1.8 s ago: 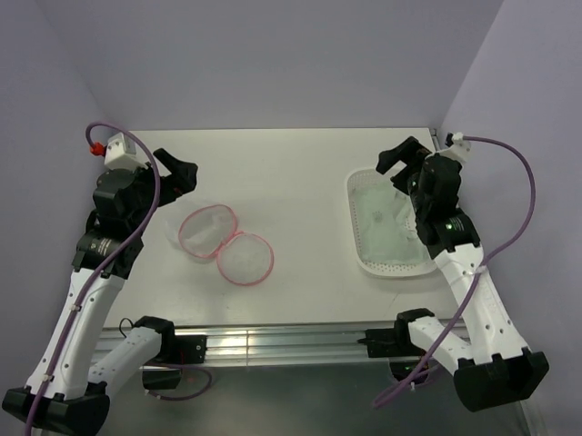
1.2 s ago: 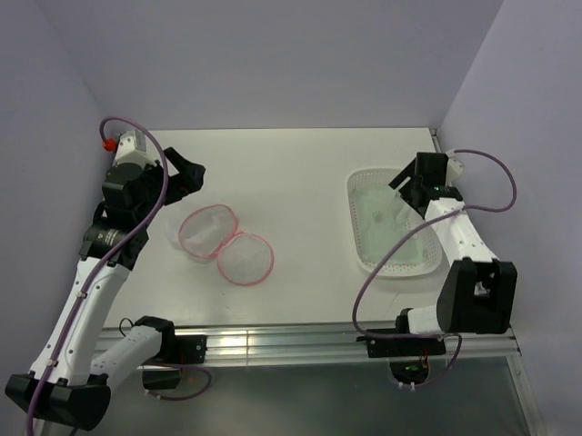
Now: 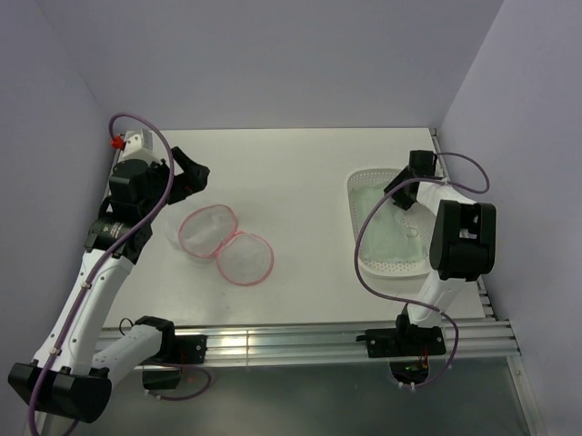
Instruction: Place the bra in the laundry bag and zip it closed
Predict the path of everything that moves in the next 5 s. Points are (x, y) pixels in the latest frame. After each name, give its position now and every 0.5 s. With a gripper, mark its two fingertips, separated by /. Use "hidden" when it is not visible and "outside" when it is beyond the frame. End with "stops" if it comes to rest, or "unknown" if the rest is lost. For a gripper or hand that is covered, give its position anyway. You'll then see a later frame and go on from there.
pale green bra: (388, 223) (388, 218) (391, 212) (388, 210) (383, 211) (383, 211) (383, 211) (381, 211) (383, 193) (380, 175) (333, 179)
robot's left gripper: (178, 180)/(207, 169) (181, 181)/(210, 170) (187, 184)/(215, 173) (188, 184)/(215, 173) (190, 185)/(217, 174) (191, 185)/(218, 174) stops
robot's right gripper: (387, 194)/(395, 202) (391, 195)/(391, 195) (409, 163)/(409, 163) (395, 120)/(395, 120) (394, 148)/(404, 155) (370, 186)/(388, 196) (366, 199)/(384, 208) (371, 206)/(374, 207) (381, 187)/(381, 187) (399, 137)/(399, 137) (330, 126)/(330, 126)

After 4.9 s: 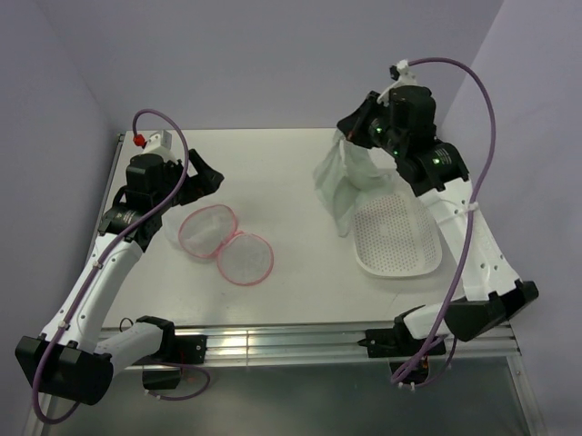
pale green bra: (347, 179) (283, 188) (270, 193) (270, 193) (270, 193) (271, 194) (273, 195) (276, 197) (279, 195) (283, 191) (291, 188)
white perforated basket: (394, 223) (394, 223) (394, 223) (400, 226) (405, 229) stops
robot's left gripper: (195, 186)/(222, 176) (194, 186)/(221, 176) (204, 190)/(230, 178) (245, 182)/(260, 173) (261, 175)/(264, 173) (275, 189)/(275, 189) (278, 196)/(278, 196) (284, 198)/(284, 198) (285, 198)/(285, 198) (290, 198)/(290, 198) (295, 191)/(298, 190)
robot's right gripper: (339, 124)/(339, 124) (278, 160)/(294, 165) (286, 170)/(309, 178) (312, 163)/(328, 174) (333, 175)/(349, 186) (315, 152)/(330, 163) (306, 163)/(319, 171) (298, 169)/(309, 175) (304, 179)/(304, 179) (317, 163)/(317, 163) (320, 170)/(320, 170)

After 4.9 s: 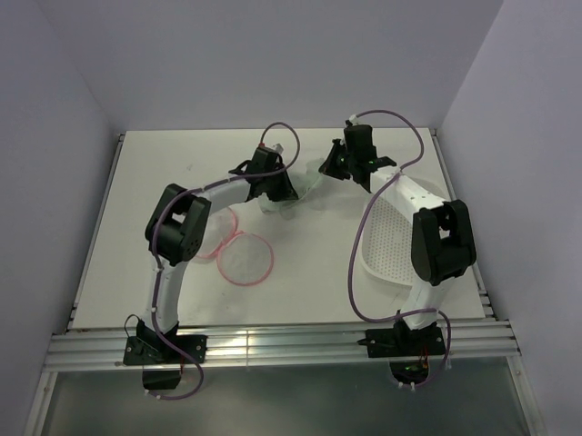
robot's left gripper: (295, 197)/(297, 197) (272, 177)/(273, 177) (249, 191)/(249, 191) (259, 189)/(259, 189) (261, 188)/(261, 188) (262, 188)/(262, 188) (262, 188)/(262, 188) (263, 189)/(263, 189) (267, 191)/(267, 191) (273, 195)/(273, 195) (266, 185)/(266, 185)
robot's right gripper: (320, 170)/(320, 170) (319, 170)/(319, 170) (298, 167)/(298, 167) (278, 181)/(278, 181) (267, 185)/(282, 187) (279, 165)/(291, 167) (290, 153)/(296, 154) (306, 174)/(307, 174) (296, 163)/(298, 164) (285, 185)/(287, 185) (284, 192)/(286, 193)

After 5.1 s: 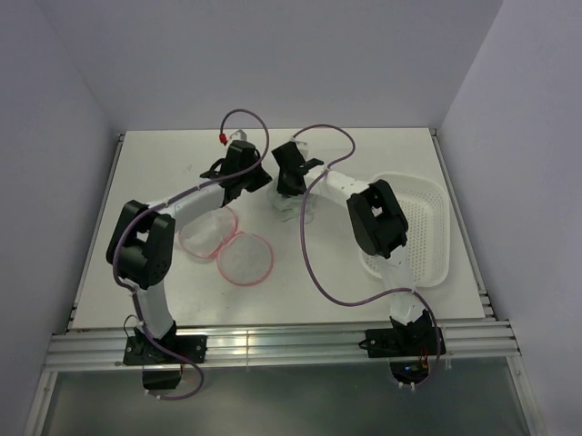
pale green bra: (292, 199) (294, 197) (295, 194) (294, 193) (293, 192) (293, 187) (292, 184) (290, 181) (288, 195) (280, 201) (256, 222)
robot's left gripper: (270, 179)/(270, 179) (280, 195)/(280, 195) (282, 194)/(282, 194) (282, 194)/(282, 194) (283, 194)/(283, 194) (283, 195)/(283, 195) (235, 165)/(249, 160) (173, 207)/(197, 202) (178, 217)/(202, 217) (190, 222)/(197, 222) (206, 213)/(206, 213)
robot's right gripper: (284, 192)/(286, 192) (286, 191)/(288, 191) (306, 178)/(318, 183) (299, 186)/(315, 194) (287, 188)/(300, 197) (294, 195)/(294, 195) (296, 190)/(297, 190) (293, 191)/(293, 191) (294, 202)/(295, 202) (293, 202)/(294, 202) (263, 228)/(264, 228)

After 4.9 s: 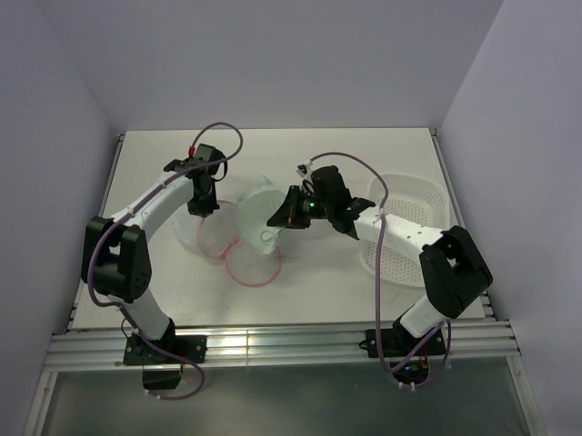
pale green bra: (261, 216) (251, 224) (245, 227) (239, 229) (238, 226) (237, 223) (236, 218) (240, 209) (254, 196) (271, 187) (281, 229)
pink-rimmed mesh laundry bag: (227, 243) (235, 240) (241, 239) (246, 237) (246, 231) (246, 227) (246, 222) (248, 212) (258, 198) (276, 192) (291, 226)
robot's left gripper: (205, 215)/(205, 215) (217, 211)/(217, 211) (221, 223)/(221, 223) (233, 233)/(233, 233) (242, 221)/(242, 221) (249, 218)/(249, 218) (266, 193)/(266, 193) (277, 189)/(277, 189) (288, 198)/(288, 198) (283, 210)/(283, 210) (264, 233)/(264, 233)
robot's right gripper: (268, 224)/(269, 224) (242, 254)/(242, 254) (243, 244)/(243, 244) (239, 229)/(239, 230) (231, 235)/(232, 235) (232, 230)/(232, 230) (231, 226)/(231, 226) (228, 218)/(228, 218) (248, 193)/(248, 193) (276, 189)/(276, 189) (288, 226)/(288, 226)

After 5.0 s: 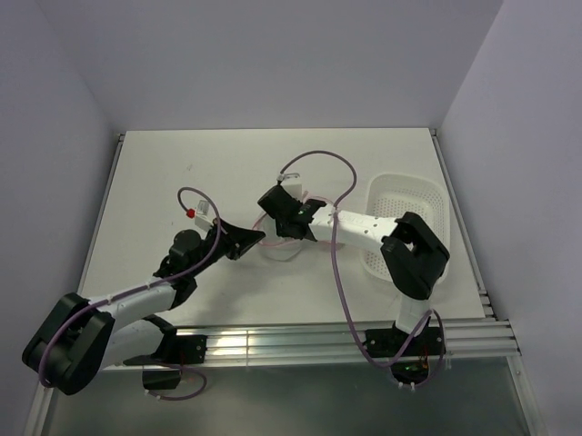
robot's left gripper: (264, 233)/(264, 233) (259, 245)/(259, 245) (256, 247)/(256, 247) (258, 244)/(258, 244) (258, 246)/(258, 246) (258, 247)/(258, 247) (258, 247)/(258, 247) (258, 247)/(258, 247) (258, 247)/(258, 247) (263, 243)/(263, 243) (262, 239)/(262, 239)
robot's right gripper: (288, 226)/(288, 226) (273, 224)/(291, 221) (290, 226)/(312, 227) (299, 246)/(315, 255) (302, 235)/(312, 248) (302, 236)/(307, 244) (305, 239)/(309, 247) (304, 243)/(309, 251) (303, 227)/(303, 227) (272, 224)/(272, 224) (271, 243)/(274, 243)

